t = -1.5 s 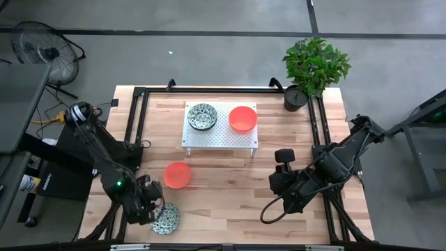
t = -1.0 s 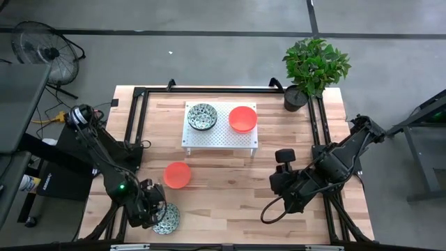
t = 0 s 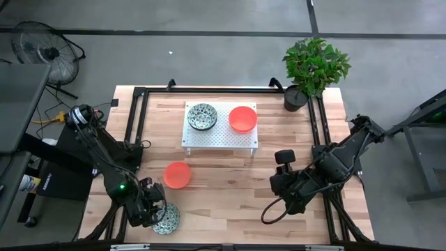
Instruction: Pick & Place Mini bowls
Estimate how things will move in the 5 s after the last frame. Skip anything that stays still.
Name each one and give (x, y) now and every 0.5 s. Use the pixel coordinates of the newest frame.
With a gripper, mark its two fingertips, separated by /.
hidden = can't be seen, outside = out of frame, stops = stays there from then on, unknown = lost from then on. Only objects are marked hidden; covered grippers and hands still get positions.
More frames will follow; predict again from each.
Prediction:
green patterned bowl: (165, 218) (165, 218) (165, 218) (164, 220) (162, 220) (163, 216) (177, 198) (181, 178) (188, 151) (190, 127) (198, 115)
robot's left gripper: (159, 202)/(160, 210) (158, 202)/(160, 212) (159, 204)/(161, 213) (160, 206)/(161, 210) (161, 209)/(161, 209) (161, 205)/(161, 205) (175, 183)/(175, 183) (180, 162)/(180, 162) (186, 139)/(186, 139) (187, 116)/(188, 116) (195, 105)/(195, 105)

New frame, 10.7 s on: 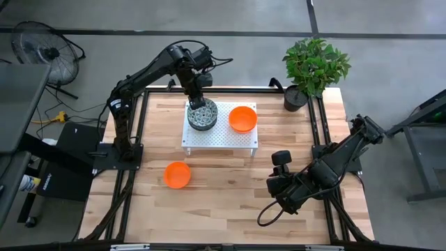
robot's left gripper: (199, 102)/(199, 103) (198, 102)/(199, 103) (200, 104)/(200, 106) (200, 103)/(201, 108) (198, 100)/(198, 105) (197, 97)/(197, 103) (200, 87)/(199, 93) (194, 92)/(193, 92) (194, 105)/(194, 105) stops

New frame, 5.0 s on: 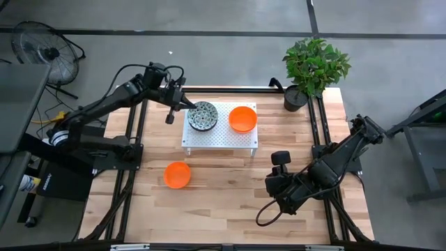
robot's left gripper: (196, 107)/(196, 107) (198, 107)/(198, 107) (198, 109)/(198, 109) (194, 107)/(194, 107) (171, 130)/(170, 130) (158, 154)/(158, 154) (156, 171)/(156, 171) (159, 180)/(159, 180) (159, 186)/(159, 186) (167, 182)/(165, 185) (171, 179)/(166, 183)

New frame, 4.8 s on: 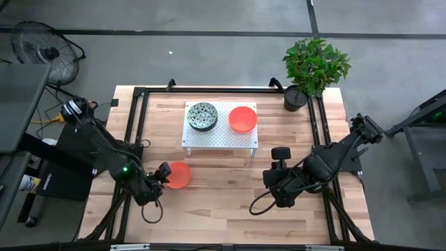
orange bowl: (177, 175) (178, 175) (181, 177) (192, 186) (200, 195) (206, 199) (208, 200) (210, 200) (212, 200) (215, 197) (218, 191)
robot's left gripper: (169, 182)/(165, 186) (169, 181)/(166, 183) (172, 185)/(172, 186) (182, 194)/(182, 194) (189, 201)/(189, 201) (192, 206)/(192, 206) (195, 205)/(195, 205) (199, 205)/(199, 205) (199, 205)/(199, 205) (204, 203)/(201, 204) (206, 197)/(199, 200)
robot's right gripper: (269, 180)/(268, 173) (269, 180)/(268, 173) (272, 185)/(271, 178) (263, 198)/(259, 190) (245, 202)/(240, 196) (232, 206)/(226, 202) (227, 204)/(221, 201) (227, 202)/(221, 200) (227, 201)/(225, 200) (228, 200)/(228, 200) (230, 199)/(229, 199)

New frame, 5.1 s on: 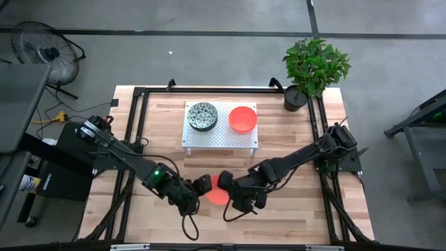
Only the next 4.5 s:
orange bowl: (218, 190) (228, 178) (238, 167) (249, 136) (248, 118) (248, 105) (246, 107) (244, 109) (244, 111) (243, 113)
robot's left gripper: (207, 193)/(200, 195) (195, 172)/(188, 176) (174, 153)/(171, 160) (177, 155)/(176, 162) (185, 153)/(183, 161) (185, 149)/(182, 157) (174, 141)/(173, 149) (177, 138)/(177, 146) stops
robot's right gripper: (232, 198)/(232, 198) (238, 188)/(238, 187) (246, 179)/(246, 179) (254, 151)/(254, 151) (250, 131)/(250, 131) (249, 119)/(249, 119) (249, 119)/(249, 119) (247, 121)/(247, 121) (247, 120)/(247, 120) (249, 124)/(249, 124)

